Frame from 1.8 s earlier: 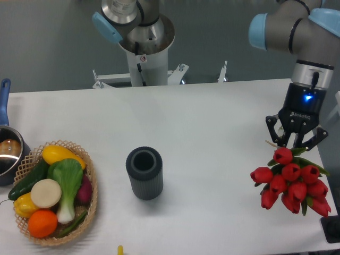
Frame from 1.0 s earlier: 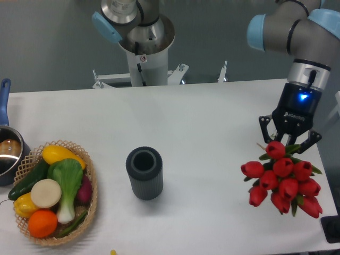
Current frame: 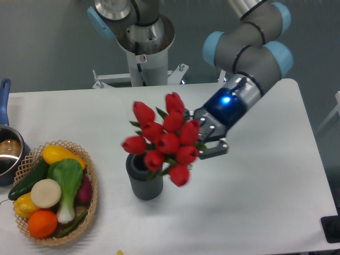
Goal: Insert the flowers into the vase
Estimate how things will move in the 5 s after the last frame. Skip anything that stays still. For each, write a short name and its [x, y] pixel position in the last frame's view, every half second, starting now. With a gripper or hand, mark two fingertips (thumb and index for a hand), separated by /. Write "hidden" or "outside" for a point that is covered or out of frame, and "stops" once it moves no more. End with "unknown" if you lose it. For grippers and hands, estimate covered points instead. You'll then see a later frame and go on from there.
red tulip bouquet: [164, 143] [143, 128] [123, 113] [128, 122] [136, 134] [145, 142] [147, 146] [144, 149] [142, 153] [140, 157] [139, 159]
gripper: [168, 162]/[163, 157] [139, 147]/[135, 142] [129, 142]/[125, 137] [133, 149]/[129, 144] [138, 157]/[134, 152] [148, 162]/[144, 157] [149, 164]/[144, 159] [146, 167]/[141, 162] [148, 169]/[141, 160] [152, 171]/[139, 157] [162, 172]/[140, 147]

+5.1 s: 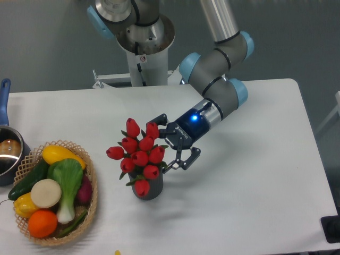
red tulip bouquet: [139, 159] [139, 159] [139, 159] [139, 159] [146, 163] [154, 165] [162, 168] stops
dark grey ribbed vase: [145, 174] [145, 174] [145, 174] [145, 174] [149, 178] [153, 182] [158, 185] stops
yellow banana: [117, 253] [119, 252] [111, 248] [129, 212] [126, 212] [127, 227] [131, 246] [122, 242] [122, 231] stops
human hand: outside outside outside [133, 225]/[131, 203] [125, 224]/[129, 204] outside outside [127, 254]/[130, 242] outside outside outside
gripper: [164, 170]/[141, 145] [186, 155]/[162, 135] [281, 127]/[248, 117] [337, 86]/[299, 84] outside/[313, 52] [328, 53]/[290, 47] [324, 70]/[288, 62] [329, 68]/[293, 60] [329, 67]/[293, 60] [328, 67]/[292, 60] [326, 69]/[291, 61]

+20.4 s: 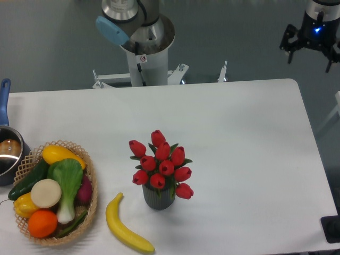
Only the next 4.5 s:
gripper: [326, 69]/[291, 61] [326, 69]/[291, 61] [326, 69]/[291, 61] [329, 70]/[293, 63] [321, 85]/[286, 76] [311, 97]/[275, 86] [309, 96]/[271, 88] [298, 95]/[262, 86] [294, 97]/[258, 88] [290, 99]/[255, 89]

